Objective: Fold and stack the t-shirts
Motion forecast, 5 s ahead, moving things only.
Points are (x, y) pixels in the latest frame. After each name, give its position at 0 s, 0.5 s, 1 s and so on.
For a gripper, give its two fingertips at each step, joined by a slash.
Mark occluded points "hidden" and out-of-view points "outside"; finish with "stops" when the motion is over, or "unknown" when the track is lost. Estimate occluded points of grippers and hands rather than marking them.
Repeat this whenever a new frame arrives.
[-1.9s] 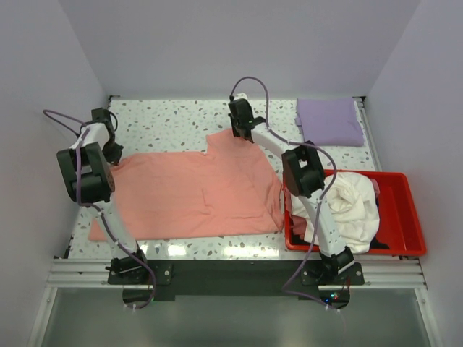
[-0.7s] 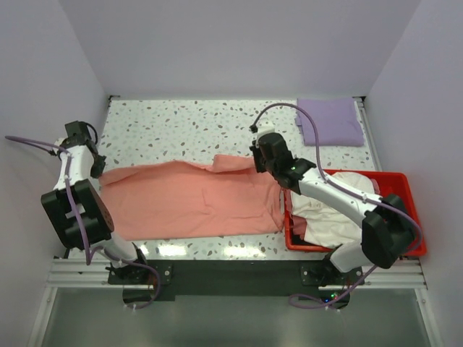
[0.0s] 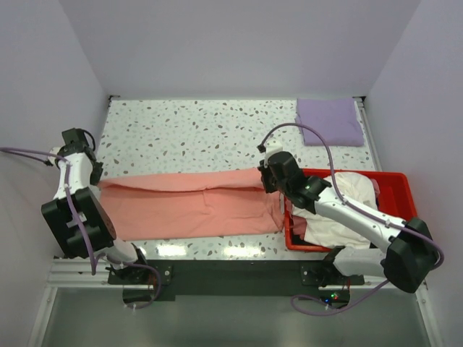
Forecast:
robot's left gripper: (96, 181)/(96, 181) (101, 192)/(101, 192) (92, 192)/(94, 187) (104, 190)/(115, 166) (123, 203)/(137, 183) (123, 203)/(137, 183) (122, 203)/(136, 184) (122, 203)/(136, 184) (123, 202)/(137, 183) (124, 201)/(138, 181) (126, 202)/(141, 182)
robot's right gripper: (262, 178)/(262, 178) (264, 191)/(264, 191) (254, 219)/(260, 215) (242, 224)/(261, 208) (225, 205)/(246, 194) (221, 196)/(235, 189) (229, 192)/(231, 191) (221, 202)/(222, 202) (202, 216)/(212, 212) (196, 222)/(218, 214) (232, 220)/(255, 217)

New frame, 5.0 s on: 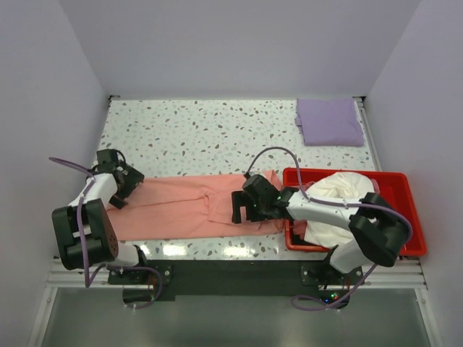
salmon pink t-shirt: (192, 206) (187, 191) (185, 176) (189, 173) (200, 179) (215, 185) (220, 188) stops
robot's left gripper: (126, 202)/(141, 182) (133, 199)/(148, 181) (143, 199)/(160, 182) (158, 211)/(179, 199) (191, 221)/(213, 213) (233, 223)/(257, 219) (234, 217)/(259, 215) (194, 226)/(220, 223) (176, 256)/(190, 254) (186, 267)/(188, 266) (189, 266)/(189, 266)
robot's right gripper: (232, 220)/(255, 217) (228, 181)/(248, 182) (222, 143)/(241, 144) (219, 135)/(236, 136) (215, 130)/(231, 130) (213, 126)/(230, 127) (220, 129)/(238, 128) (237, 125)/(258, 123) (242, 168)/(265, 163) (243, 168)/(266, 163) (235, 199)/(257, 185)

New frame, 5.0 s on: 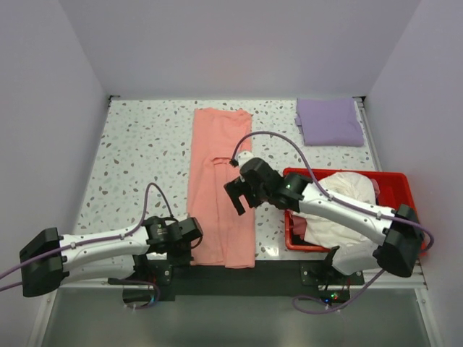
salmon pink t-shirt: (221, 188) (221, 188) (221, 188) (221, 187) (221, 175) (221, 169) (221, 163) (221, 159) stops
robot's left gripper: (189, 266)/(189, 266) (189, 263)/(189, 263) (189, 262)/(189, 262) (190, 259)/(190, 259) (197, 226)/(197, 226) (198, 184)/(198, 184) (193, 168)/(193, 168) (193, 166)/(193, 166) (193, 167)/(195, 166) (182, 163)/(204, 155) (176, 187)/(198, 178)
robot's right gripper: (235, 204)/(256, 190) (247, 270)/(260, 250) (250, 273)/(256, 261) (253, 262)/(253, 262) (249, 228)/(249, 228) (247, 194)/(247, 193) (247, 173)/(248, 173) (247, 169)/(247, 169) (248, 170)/(249, 169) (241, 167)/(263, 162) (227, 172)/(247, 167)

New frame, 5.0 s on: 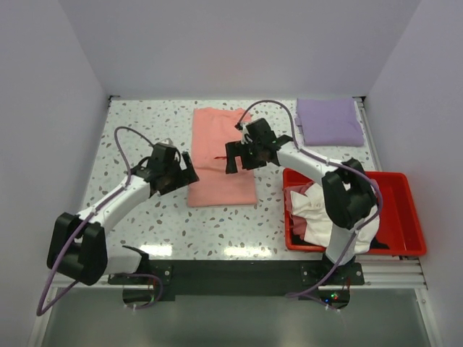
salmon pink t-shirt: (222, 158) (222, 158) (222, 158) (222, 158) (222, 158) (222, 158) (220, 162) (221, 173) (225, 194) (227, 192) (227, 179)
robot's left gripper: (176, 187)/(198, 178) (170, 201)/(192, 192) (180, 204)/(192, 199) (187, 204)/(194, 201) (192, 202)/(192, 202) (192, 203)/(192, 203) (190, 204)/(190, 204) (187, 219)/(187, 219) (190, 247)/(190, 247) (188, 232)/(188, 232) (190, 188)/(190, 188)
robot's right gripper: (227, 172)/(247, 167) (222, 159)/(242, 155) (238, 167)/(259, 163) (246, 183)/(268, 180) (245, 195)/(266, 192) (251, 201)/(263, 201) (254, 202)/(255, 202) (252, 221)/(253, 221) (264, 243)/(264, 242) (265, 234)/(265, 234) (267, 188)/(267, 188)

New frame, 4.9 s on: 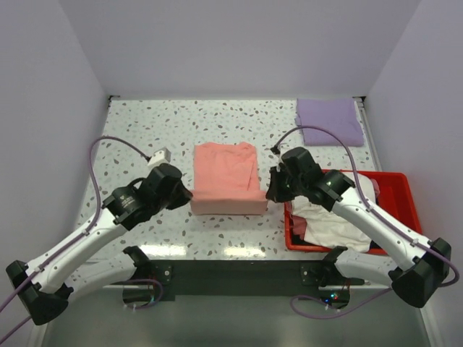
salmon pink t-shirt: (227, 180) (226, 173) (226, 169) (224, 165) stops
robot's left gripper: (191, 194)/(191, 194) (189, 156)/(189, 156) (188, 143)/(188, 143) (188, 136)/(188, 136) (190, 134)/(190, 134) (189, 137)/(197, 134) (182, 141)/(202, 133) (196, 147)/(215, 139) (197, 155)/(216, 147) (174, 148)/(196, 139) (161, 192)/(182, 181)
robot's right gripper: (268, 195)/(268, 195) (265, 161)/(265, 161) (262, 149)/(262, 149) (257, 139)/(258, 139) (256, 138)/(256, 138) (257, 138)/(261, 139) (245, 139)/(264, 141) (235, 135)/(253, 138) (235, 135)/(252, 138) (250, 127)/(271, 128) (241, 162)/(263, 160)

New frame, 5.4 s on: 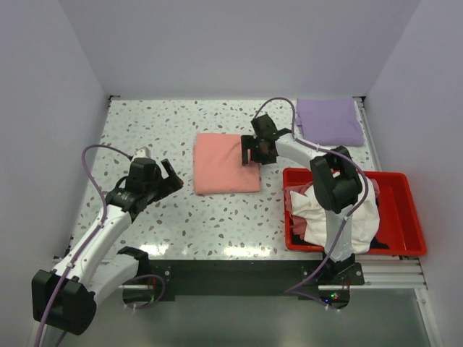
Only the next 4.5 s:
salmon pink t-shirt: (226, 163) (222, 163) (232, 159) (266, 144) (292, 127) (307, 116) (314, 112) (319, 115) (324, 119) (326, 121)
robot's left gripper: (160, 193)/(182, 182) (161, 194)/(182, 183) (159, 195)/(181, 184) (155, 199)/(177, 188) (152, 202)/(175, 190) (152, 203)/(174, 191) (152, 203)/(174, 192) (152, 203)/(174, 192) (151, 201)/(174, 190) (151, 200)/(173, 188)
robot's right gripper: (243, 163)/(262, 163) (244, 164)/(247, 164) (252, 153)/(253, 152) (287, 126)/(288, 126) (307, 110)/(307, 110) (320, 98)/(321, 98) (322, 93)/(323, 92) (334, 97)/(335, 97) (344, 112)/(347, 112) (340, 114)/(362, 111)

